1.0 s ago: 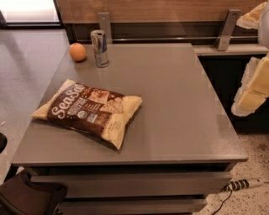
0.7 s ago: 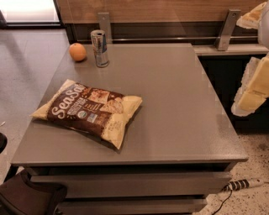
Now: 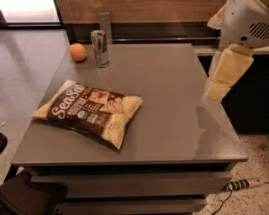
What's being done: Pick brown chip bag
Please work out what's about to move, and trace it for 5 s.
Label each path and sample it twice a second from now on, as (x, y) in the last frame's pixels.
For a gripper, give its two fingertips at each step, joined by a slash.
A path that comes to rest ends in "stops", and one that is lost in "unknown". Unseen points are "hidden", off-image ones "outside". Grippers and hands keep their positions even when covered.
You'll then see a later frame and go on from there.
brown chip bag: (89, 110) (89, 110) (89, 110) (89, 110) (89, 110) (89, 110) (89, 110) (88, 109) (87, 108) (86, 106) (85, 103)
robot gripper: (209, 102)/(208, 24) (159, 111)/(167, 45) (114, 119)/(126, 58) (85, 124)/(97, 65) (81, 127)/(93, 70) (80, 128)/(91, 79) (81, 128)/(91, 89) (82, 126)/(90, 95) (81, 124)/(88, 100) (80, 119)/(87, 99) (79, 114)/(85, 98)

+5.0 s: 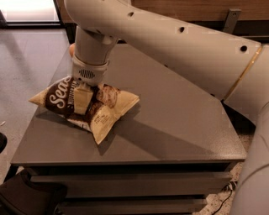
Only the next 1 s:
brown chip bag: (85, 103) (79, 89) (80, 80)
robot gripper: (79, 114)/(85, 98) (76, 100)/(82, 85) (78, 91)/(85, 77)

